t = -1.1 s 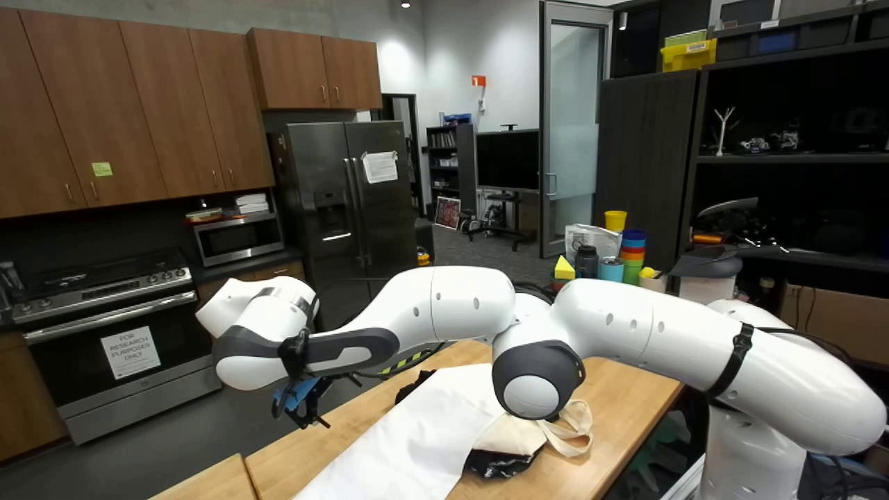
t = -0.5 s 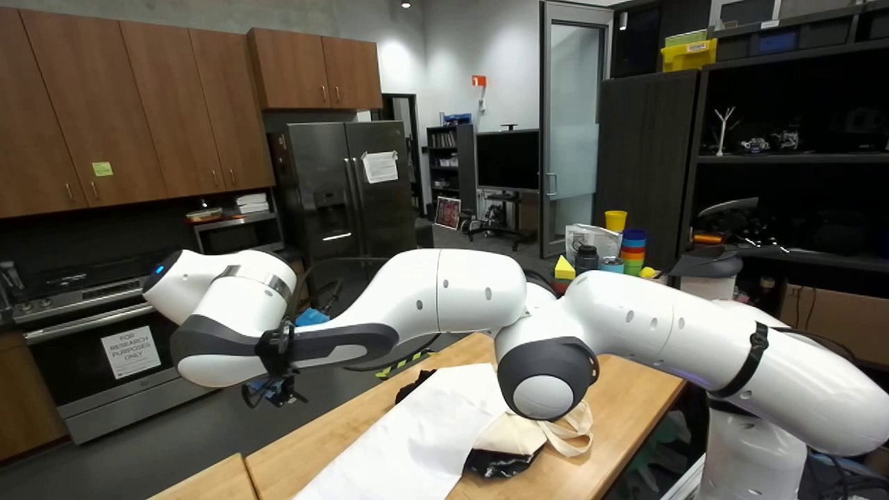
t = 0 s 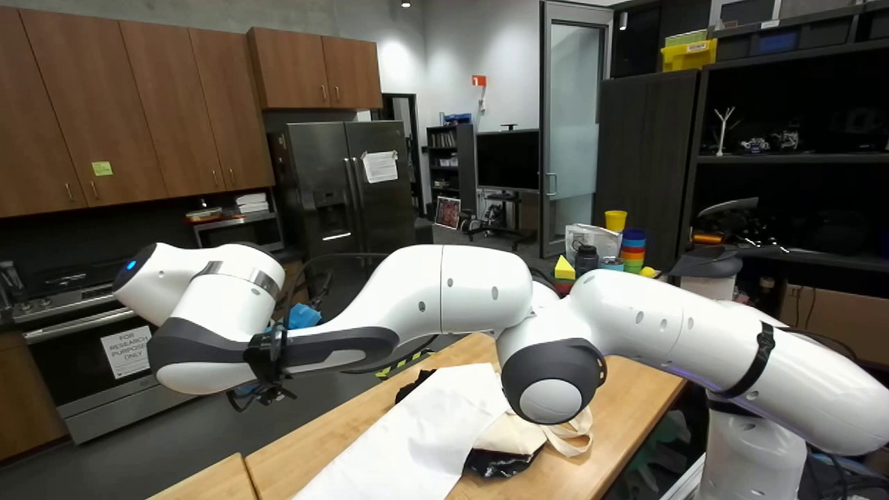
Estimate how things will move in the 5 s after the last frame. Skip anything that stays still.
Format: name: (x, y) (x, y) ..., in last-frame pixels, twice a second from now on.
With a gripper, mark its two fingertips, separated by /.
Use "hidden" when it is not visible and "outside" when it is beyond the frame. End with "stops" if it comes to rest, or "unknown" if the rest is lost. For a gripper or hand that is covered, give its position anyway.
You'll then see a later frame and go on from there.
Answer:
gripper: (327, 352)/(296, 394) (314, 358)/(282, 402) (261, 373)/(221, 417) (285, 375)/(248, 417) (322, 364)/(288, 401) (340, 356)/(307, 389) (350, 350)/(317, 382) (360, 342)/(329, 373) (368, 337)/(337, 367) (368, 334)/(336, 363) (351, 328)/(318, 357)

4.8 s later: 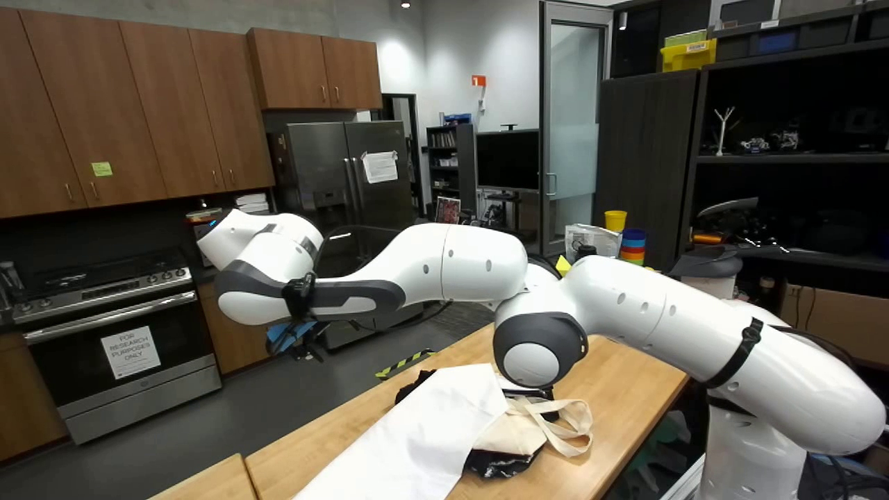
gripper: (356, 330)/(323, 358) (350, 328)/(316, 357) (355, 332)/(321, 360) (359, 343)/(327, 371) (364, 354)/(333, 383) (364, 354)/(333, 383) (362, 350)/(332, 378) (355, 350)/(323, 376) (342, 365)/(307, 388) (331, 378)/(293, 401) (304, 388)/(263, 417)

